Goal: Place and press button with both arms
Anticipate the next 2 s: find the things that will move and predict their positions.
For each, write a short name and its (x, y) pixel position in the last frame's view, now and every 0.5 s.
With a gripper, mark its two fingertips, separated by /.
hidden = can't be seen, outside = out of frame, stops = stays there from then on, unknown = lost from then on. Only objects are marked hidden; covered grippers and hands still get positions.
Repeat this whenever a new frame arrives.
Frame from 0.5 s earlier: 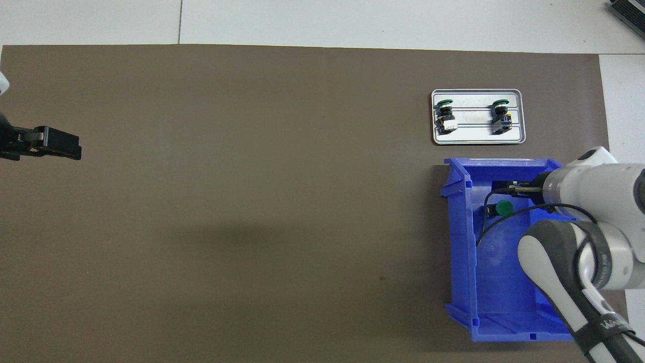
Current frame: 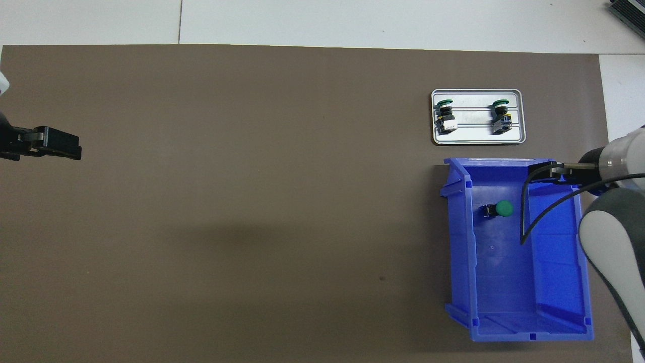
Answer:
robot's right gripper: (605, 183)/(553, 177) (641, 179)/(584, 172) (631, 185)/(575, 178) (627, 184)/(572, 178) (623, 184)/(568, 179)

